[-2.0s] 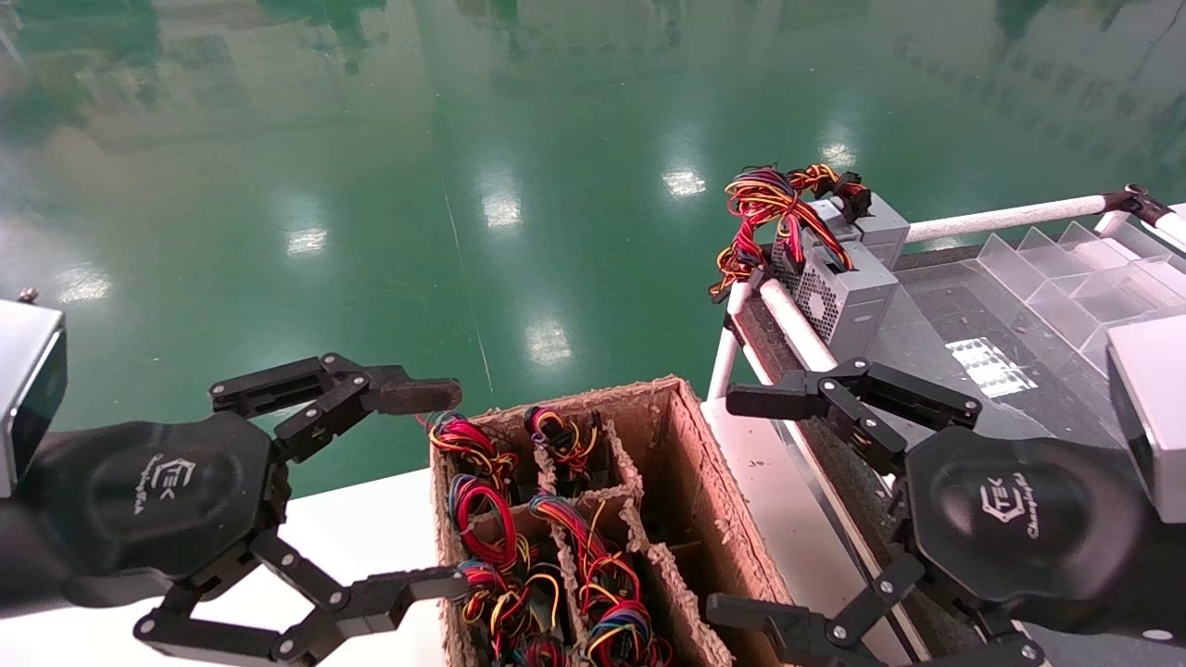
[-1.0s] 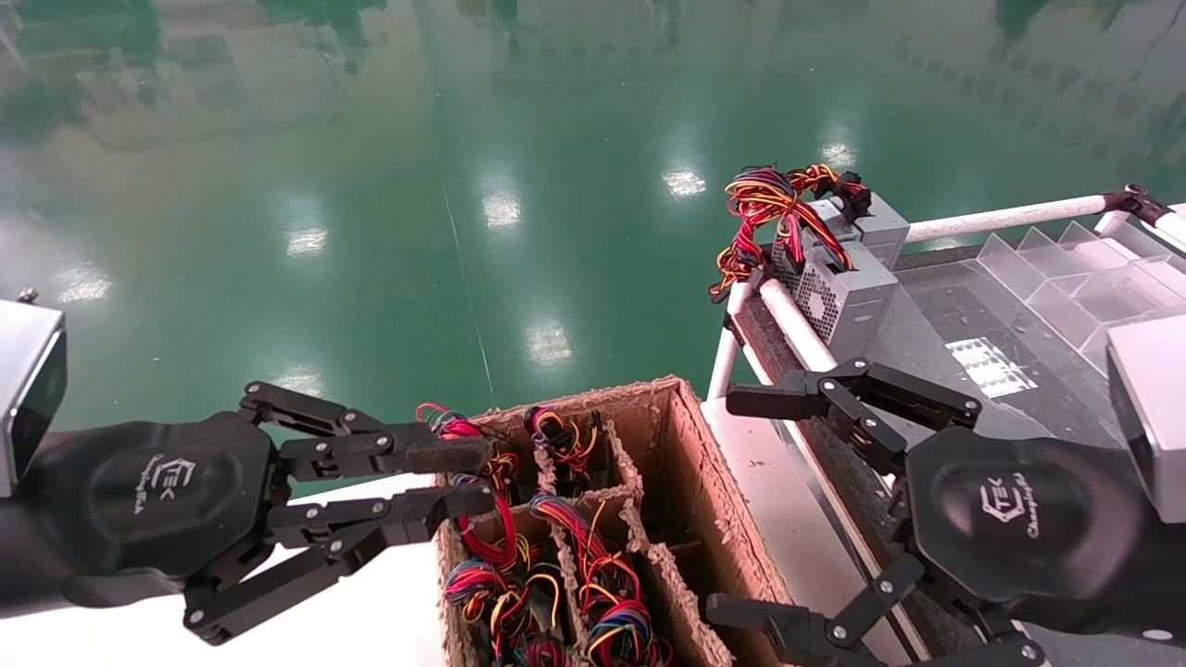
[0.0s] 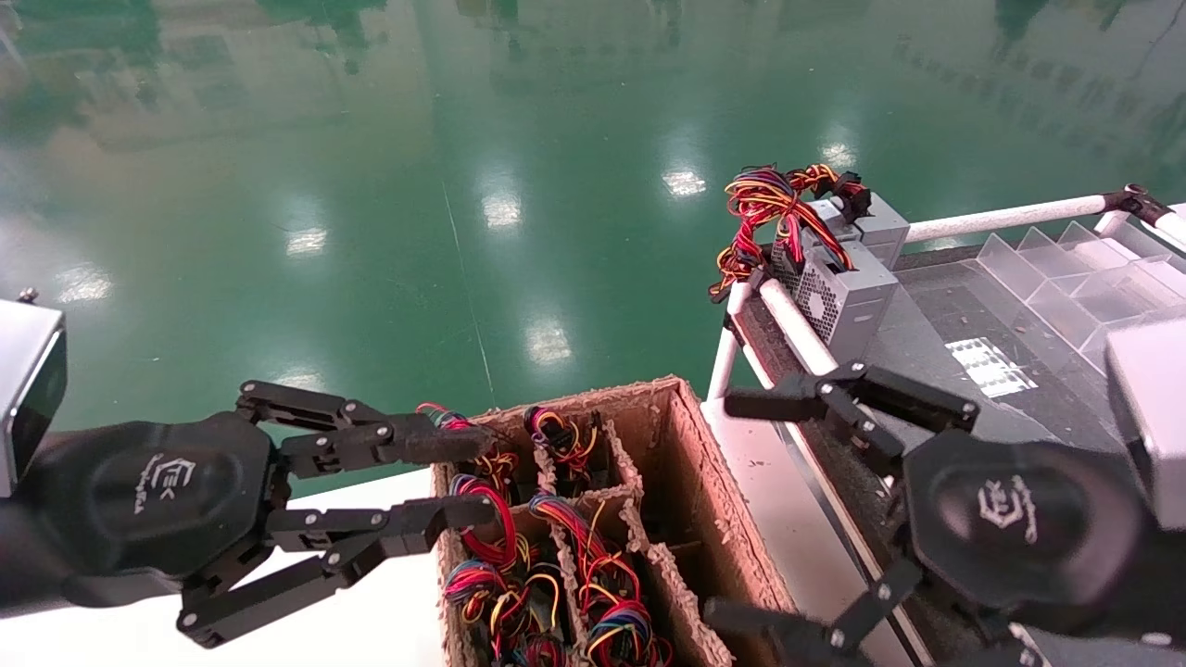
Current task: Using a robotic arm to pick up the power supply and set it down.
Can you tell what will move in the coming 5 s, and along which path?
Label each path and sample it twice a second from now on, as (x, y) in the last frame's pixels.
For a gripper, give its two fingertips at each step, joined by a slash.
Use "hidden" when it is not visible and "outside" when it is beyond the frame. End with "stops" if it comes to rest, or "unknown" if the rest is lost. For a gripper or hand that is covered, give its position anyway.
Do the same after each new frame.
grey power supply with coloured cables: (545, 660) (545, 660) (545, 660) (545, 660) (545, 660) (545, 660) hidden hidden (557, 653) (613, 558) (768, 336)
robot's left gripper: (491, 496)/(490, 458) (479, 541)/(479, 422) (458, 580)/(462, 397) (449, 594)/(455, 389) stops
robot's right gripper: (709, 592)/(723, 439) (652, 628)/(673, 509) outside/(591, 633) outside outside outside outside outside outside/(535, 657) (626, 418)/(628, 409) (841, 156)/(843, 151)

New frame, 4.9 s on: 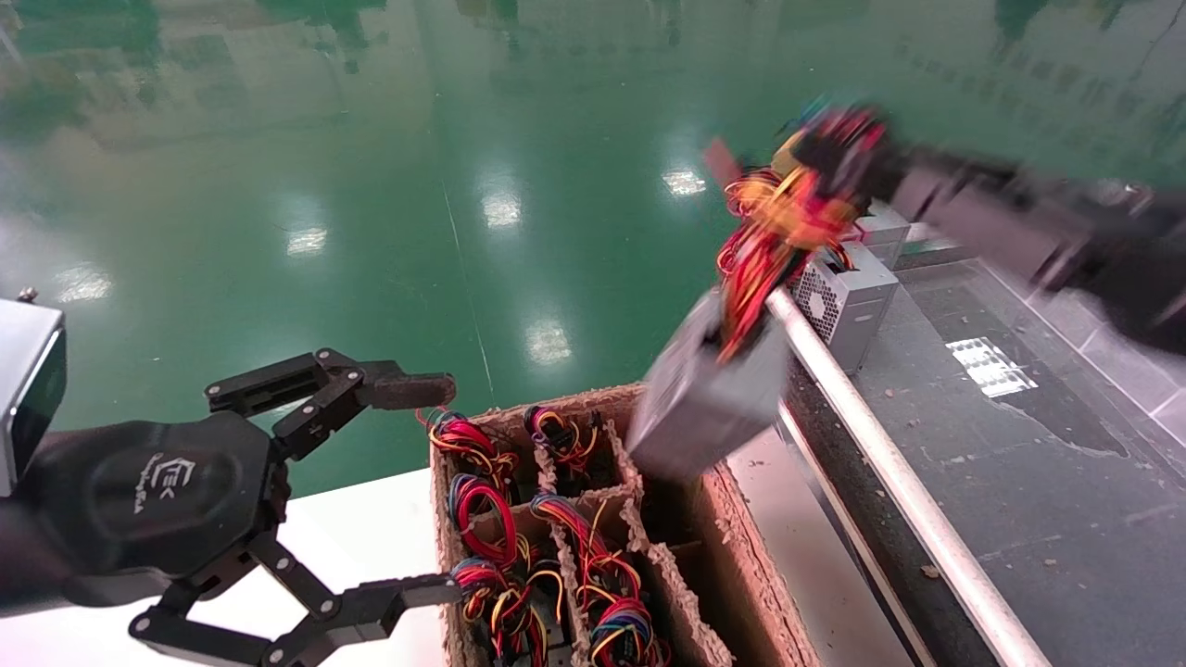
grey power supply with coloured cables: (730, 343) (921, 308) (988, 308) (1015, 303) (988, 292) (970, 281) (952, 270) (940, 262) (940, 256) stops
robot's right gripper: (795, 188)/(798, 183) (987, 141)/(991, 138) (1066, 169)/(1072, 167) (1055, 172)/(1062, 171) (1016, 142)/(1022, 141) (998, 131)/(1005, 130) (989, 125)/(996, 124) (974, 119)/(981, 118) (970, 108)/(977, 107) (954, 98)/(962, 97) (969, 101)/(976, 100)

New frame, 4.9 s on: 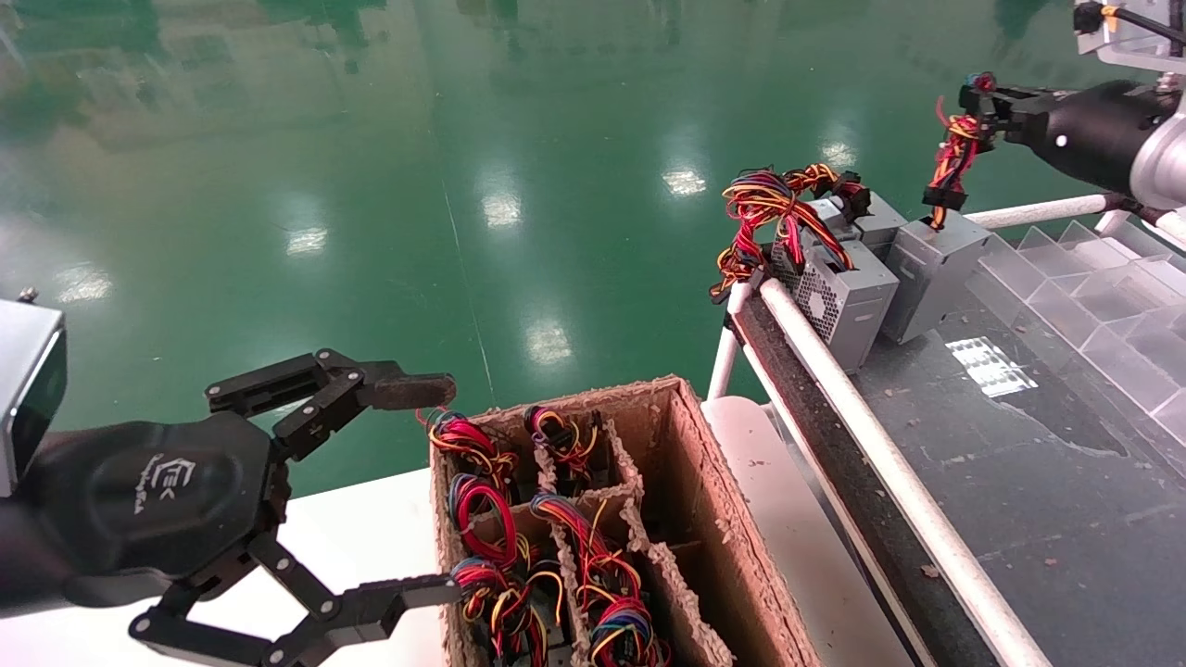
grey power supply with coloured cables: (936, 248) (951, 248) (966, 248) (952, 271) (938, 293) (925, 299) (905, 282) stops
robot's right gripper: (964, 100)/(971, 98) (989, 97)/(997, 96) (1007, 108)/(1014, 106) (999, 141)/(1006, 138) (967, 162)/(973, 159) (945, 153)/(951, 150) (906, 137)/(912, 135) (895, 139)/(901, 137) (907, 125)/(921, 119) (924, 68)/(963, 55) (882, 98)/(937, 69)

